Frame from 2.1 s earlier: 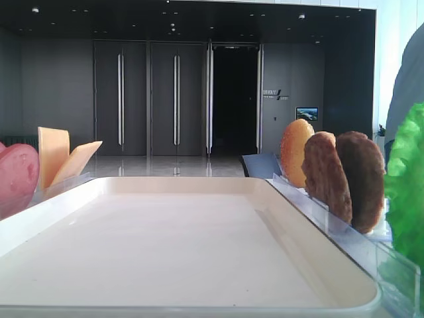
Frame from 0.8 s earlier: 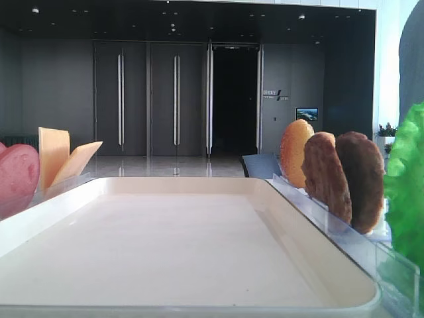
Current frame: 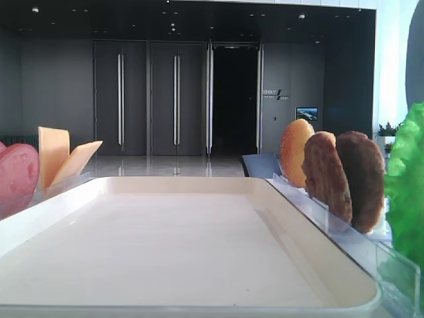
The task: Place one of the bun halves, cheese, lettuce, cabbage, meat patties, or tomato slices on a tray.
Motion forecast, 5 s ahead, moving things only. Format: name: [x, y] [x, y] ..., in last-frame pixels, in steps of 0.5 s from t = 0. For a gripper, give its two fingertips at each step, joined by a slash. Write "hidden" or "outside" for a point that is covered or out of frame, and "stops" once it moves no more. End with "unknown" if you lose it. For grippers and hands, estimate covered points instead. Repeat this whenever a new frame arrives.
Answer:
toasted bun half: hidden hidden hidden hidden hidden hidden hidden hidden [1, 126] [12, 71] [70, 67]
robot's left gripper: outside outside outside outside outside outside outside outside outside/[14, 121] [20, 52]/[39, 46] [90, 70]/[104, 51]

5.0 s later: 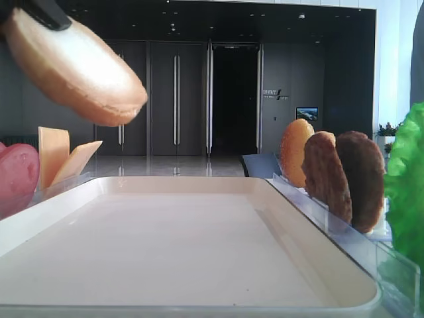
toasted bun half: [75, 67] [131, 123] [160, 180] [157, 209] [147, 229] [137, 249] [134, 254] stops
robot's left gripper: [94, 75]/[108, 56] [152, 127]/[162, 109] [181, 190]/[192, 173] [169, 208]/[180, 193] [157, 222]/[192, 179] [133, 225]/[182, 173] [83, 139]/[134, 93] outside outside stops

